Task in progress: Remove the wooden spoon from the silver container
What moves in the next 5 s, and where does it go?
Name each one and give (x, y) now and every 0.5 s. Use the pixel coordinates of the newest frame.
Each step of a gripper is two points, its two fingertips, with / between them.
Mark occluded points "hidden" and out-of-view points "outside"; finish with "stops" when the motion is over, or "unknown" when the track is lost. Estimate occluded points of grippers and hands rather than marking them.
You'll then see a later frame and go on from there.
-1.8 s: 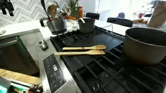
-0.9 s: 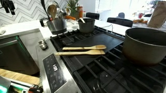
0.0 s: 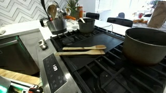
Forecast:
perforated metal skimmer: (53, 14) (53, 14) (53, 14) (53, 14) (53, 14) (53, 14) (53, 14) (53, 14) (53, 14) (51, 13) (47, 13)
gripper: outside outside outside outside outside outside (53, 3)/outside (55, 6)/(54, 4) (55, 9)/(55, 7) (54, 9)/(54, 8) (54, 6)/(54, 6)

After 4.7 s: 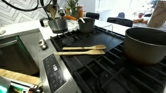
slotted wooden spoon: (54, 15) (53, 12) (53, 10) (52, 7) (51, 4) (49, 3) (43, 2) (38, 7) (37, 14) (43, 17) (43, 20)
perforated metal skimmer: (50, 12) (46, 13) (41, 15) stops
gripper: (54, 9)/(54, 8) (54, 4)/(53, 4) (53, 1)/(53, 0) outside outside outside outside outside (38, 10)/(38, 10) (45, 15)/(45, 14) (43, 16)/(43, 16)

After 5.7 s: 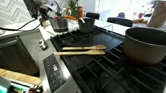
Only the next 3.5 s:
slotted wooden spoon: (43, 23) (43, 25) hidden hidden hidden (48, 34) stops
gripper: (44, 21)/(44, 20) (43, 23)/(43, 23) (46, 27)/(46, 27) (48, 31)/(46, 27) (50, 35)/(46, 28) (50, 31)/(46, 23) (41, 24)/(37, 18) (29, 18)/(24, 13)

